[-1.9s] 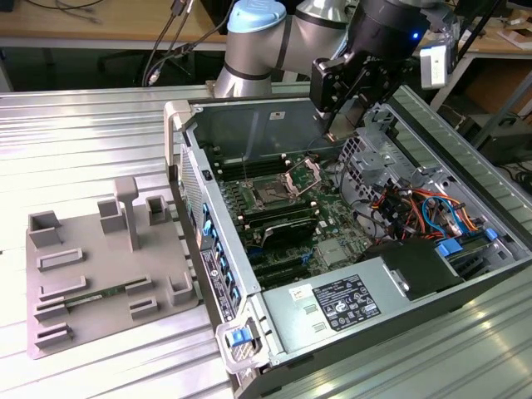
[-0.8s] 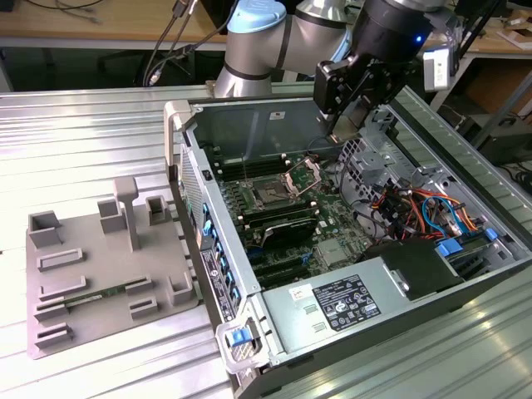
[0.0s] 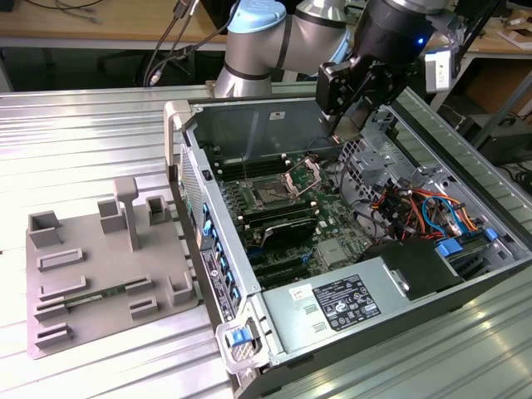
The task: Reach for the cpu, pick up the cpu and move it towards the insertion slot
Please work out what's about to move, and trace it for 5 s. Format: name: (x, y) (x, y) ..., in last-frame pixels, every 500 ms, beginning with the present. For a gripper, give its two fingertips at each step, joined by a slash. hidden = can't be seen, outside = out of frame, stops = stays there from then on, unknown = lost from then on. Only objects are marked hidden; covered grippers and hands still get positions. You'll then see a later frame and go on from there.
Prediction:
square CPU chip: (346, 137) (346, 138) (346, 139) (345, 140) (344, 142) (344, 143) (343, 144) stops
gripper: (354, 126)/(329, 131) (356, 128)/(332, 133) (352, 129)/(328, 134) (352, 130)/(328, 135) (351, 131)/(327, 136) (350, 132)/(327, 137) (350, 133)/(326, 138) (350, 134)/(326, 139) stops

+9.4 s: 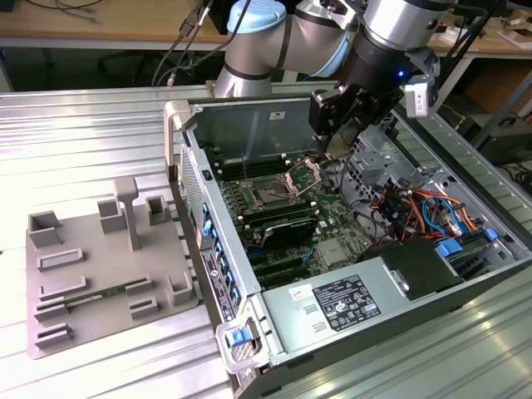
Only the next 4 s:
square CPU chip: (338, 154) (336, 153) (334, 153) (332, 152) (330, 150) (327, 149) (324, 147) (322, 146) (320, 146)
gripper: (345, 143)/(321, 148) (344, 144)/(321, 149) (342, 143)/(319, 148) (340, 141)/(317, 146) (337, 139)/(314, 144) (334, 138)/(311, 143) (332, 137)/(309, 141) (329, 135)/(307, 140) (326, 135)/(304, 140)

